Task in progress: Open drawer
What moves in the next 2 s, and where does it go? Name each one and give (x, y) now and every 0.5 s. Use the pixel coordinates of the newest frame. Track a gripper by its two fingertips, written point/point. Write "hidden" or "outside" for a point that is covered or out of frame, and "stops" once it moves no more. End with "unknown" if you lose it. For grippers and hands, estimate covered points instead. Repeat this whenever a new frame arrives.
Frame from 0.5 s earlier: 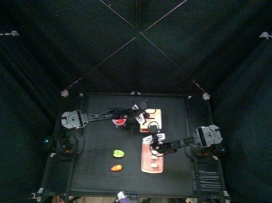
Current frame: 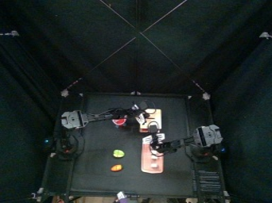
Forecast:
wooden drawer with red front: (150, 125) (150, 127) (150, 131) (150, 134) (150, 136)
robot's right gripper: (146, 134)/(151, 133) (145, 138)/(150, 136) (145, 144)/(150, 142) (145, 147)/(150, 144) (146, 148)/(150, 145)

